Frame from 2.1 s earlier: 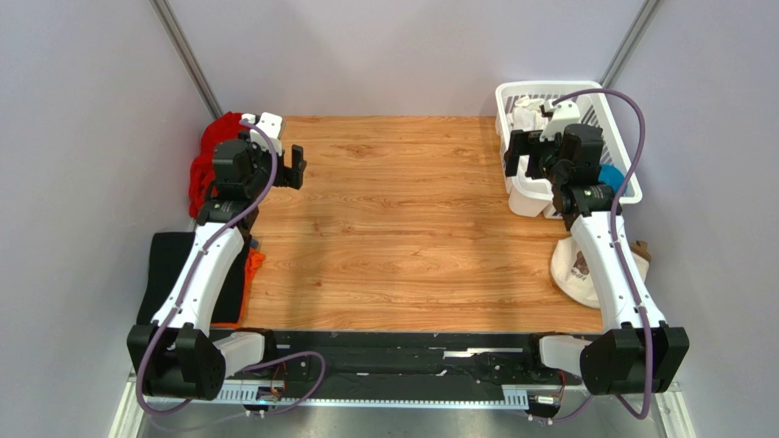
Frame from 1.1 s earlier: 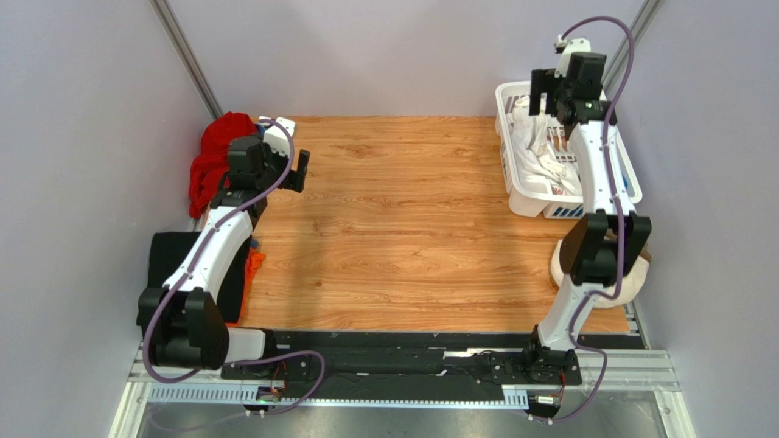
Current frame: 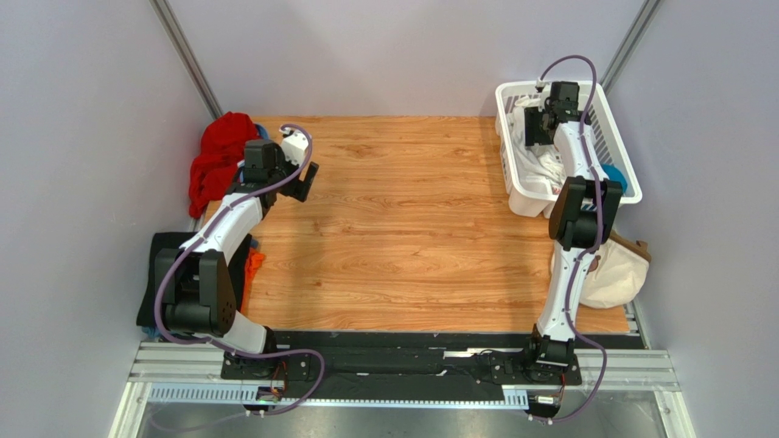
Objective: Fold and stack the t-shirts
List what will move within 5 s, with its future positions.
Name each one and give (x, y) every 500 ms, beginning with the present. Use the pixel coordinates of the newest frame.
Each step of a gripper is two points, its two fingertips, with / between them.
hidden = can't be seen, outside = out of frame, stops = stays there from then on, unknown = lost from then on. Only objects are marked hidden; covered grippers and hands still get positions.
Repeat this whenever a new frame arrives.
white t-shirt with red print: (548, 152) (548, 152) (551, 147) (548, 132) (536, 104) (455, 160) (362, 187) (362, 211) (370, 218) stops
robot's left gripper: (285, 172)/(310, 185) (282, 176)/(307, 189) (275, 170)/(302, 182) (271, 171)/(298, 183) (263, 166)/(293, 177) (261, 169)/(290, 179) (257, 170)/(287, 179) (256, 174)/(285, 183) (265, 176)/(293, 186) (297, 166)/(320, 181) (323, 167)/(341, 183)
robot's right gripper: (533, 143)/(553, 141) (538, 147)/(538, 147) (561, 105)/(561, 105) (563, 58)/(563, 58) outside (434, 0)/(434, 0) (375, 61)/(375, 61) (422, 106)/(422, 106) (446, 194)/(450, 186) (454, 214)/(475, 188) (449, 216)/(470, 194)

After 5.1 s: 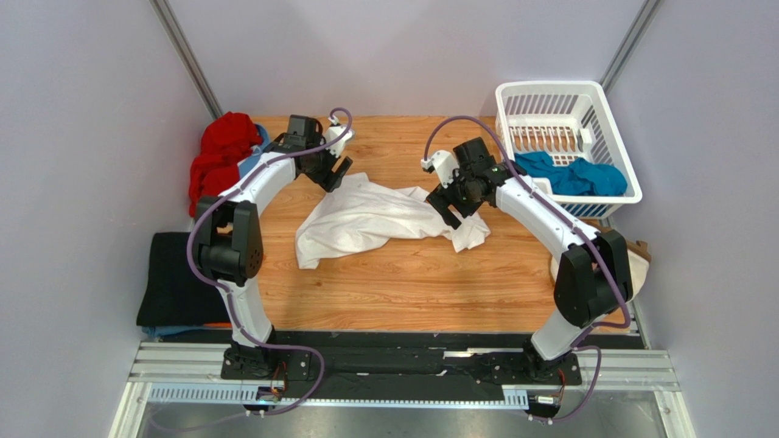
white t-shirt with red print: (375, 219) (375, 219) (375, 219) (375, 219) (377, 219) (379, 219) (379, 219) (379, 218) (384, 193) (398, 137) (406, 143)
robot's left gripper: (322, 170)/(340, 185) (318, 178)/(336, 194) (315, 186)/(333, 202) (313, 188)/(330, 205) (313, 181)/(330, 198) (334, 164)/(347, 181) (343, 173)/(352, 186) (347, 188)/(347, 188) (325, 155)/(325, 155) (278, 81)/(278, 81) (262, 101)/(262, 101)
robot's right gripper: (447, 222)/(466, 202) (450, 238)/(464, 222) (449, 238)/(461, 225) (457, 230)/(457, 230) (476, 210)/(476, 210) (488, 201)/(488, 201) (492, 205)/(492, 205) (494, 209)/(494, 209) (513, 151)/(513, 151) (547, 71)/(547, 71) (560, 49)/(560, 49)

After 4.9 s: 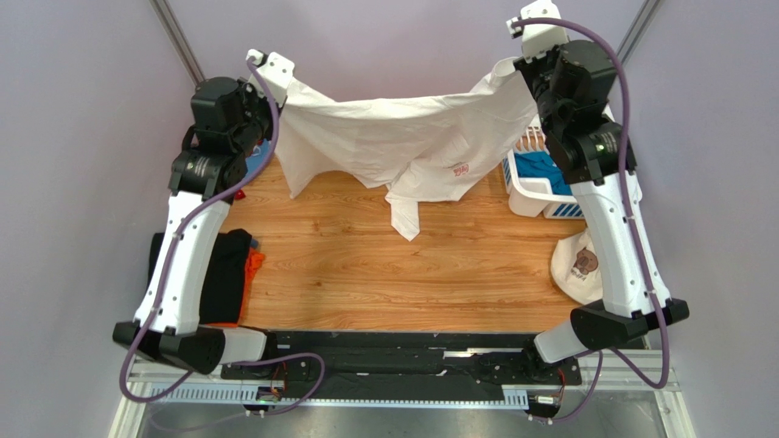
white t-shirt with red print: (409, 139) (396, 156) (396, 139) (395, 138) (396, 154) (386, 93) (389, 74) (419, 188) (404, 211) (398, 223) (395, 230)
robot's left gripper: (271, 102)/(271, 102) (253, 83)/(253, 83) (243, 66)/(243, 66) (182, 108)/(182, 108) (221, 80)/(221, 80) (233, 13)/(233, 13) (187, 11)/(187, 11) (283, 196)/(283, 196) (287, 234)/(287, 234) (280, 267)/(280, 267) (270, 272)/(272, 276)
robot's right gripper: (553, 55)/(553, 55) (587, 26)/(587, 26) (569, 21)/(569, 21) (660, 45)/(660, 45) (630, 32)/(630, 32) outside outside (516, 187)/(516, 187) (502, 238)/(502, 238) (499, 263)/(499, 263) (510, 276)/(512, 272)

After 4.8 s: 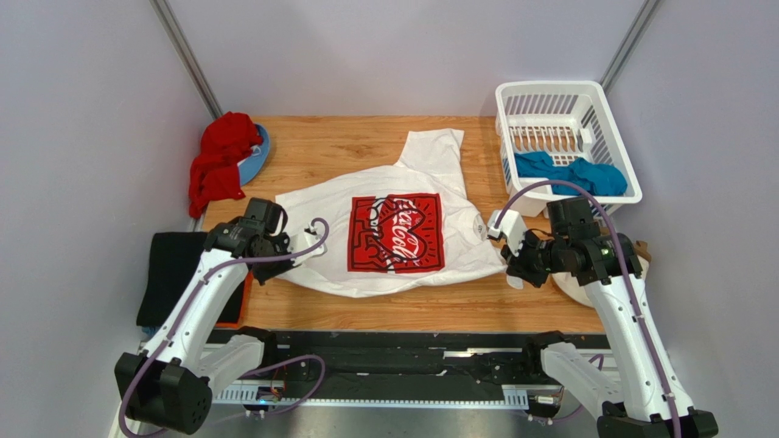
robot's left gripper: (272, 274)/(272, 274) (267, 257)/(273, 274) (294, 177)/(311, 198) (299, 183)/(317, 200) (296, 180)/(312, 197) (294, 185)/(307, 201) (300, 205)/(310, 221) (308, 220)/(319, 241) (330, 215)/(339, 235) (308, 209)/(321, 228) (311, 211)/(322, 232)
robot's right gripper: (508, 272)/(508, 272) (510, 291)/(520, 263) (483, 202)/(506, 179) (457, 162)/(478, 143) (458, 168)/(477, 149) (466, 152)/(484, 130) (474, 158)/(491, 136) (479, 162)/(496, 140) (479, 163)/(496, 140) (482, 170)/(500, 147) (469, 190)/(487, 163)

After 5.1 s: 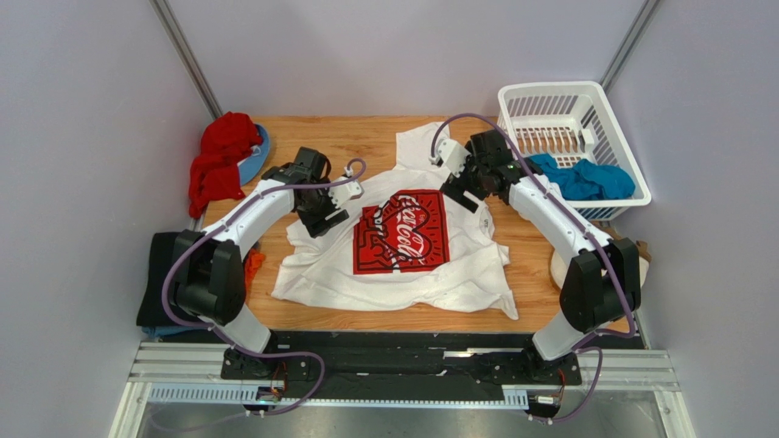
white t-shirt with red print: (399, 235) (399, 235) (399, 223) (400, 207) (400, 207) (403, 214) (401, 209) stops
robot's left gripper: (313, 214)/(324, 234) (314, 219)/(323, 238) (312, 193)/(320, 211) (306, 157)/(314, 175) (307, 160)/(316, 178) (306, 185)/(312, 204) (313, 157)/(320, 175) (310, 150)/(317, 168) (300, 144)/(311, 164) (303, 222)/(308, 241) (309, 233)/(314, 251)
robot's right gripper: (466, 200)/(482, 172) (463, 228)/(476, 204) (455, 204)/(468, 180) (459, 179)/(473, 156) (463, 183)/(478, 160) (475, 204)/(489, 180) (474, 195)/(489, 171) (475, 190)/(492, 166) (478, 212)/(494, 188) (495, 249)/(509, 225) (501, 263)/(515, 239)

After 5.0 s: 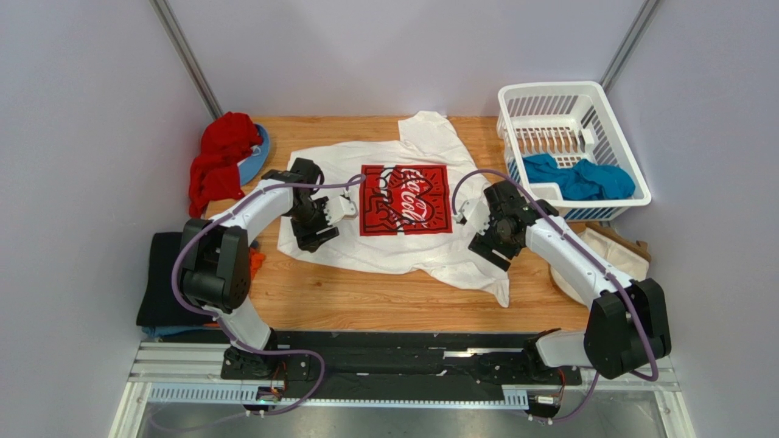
robot's left gripper: (309, 233)/(314, 252) (311, 245)/(313, 252) (312, 247)/(312, 247) (310, 246)/(310, 246) (309, 246)/(309, 246) (308, 250)/(308, 250) (304, 253)/(304, 253) (299, 261)/(299, 261) (292, 261)/(292, 261) (288, 253)/(288, 253) (290, 244)/(290, 244)
robot's right gripper: (501, 263)/(515, 239) (501, 265)/(515, 241) (503, 273)/(516, 250) (492, 290)/(501, 269) (491, 292)/(498, 276) (493, 288)/(493, 288) (504, 292)/(504, 292) (502, 297)/(502, 297) (485, 286)/(485, 286) (483, 273)/(483, 273) (485, 238)/(485, 238)

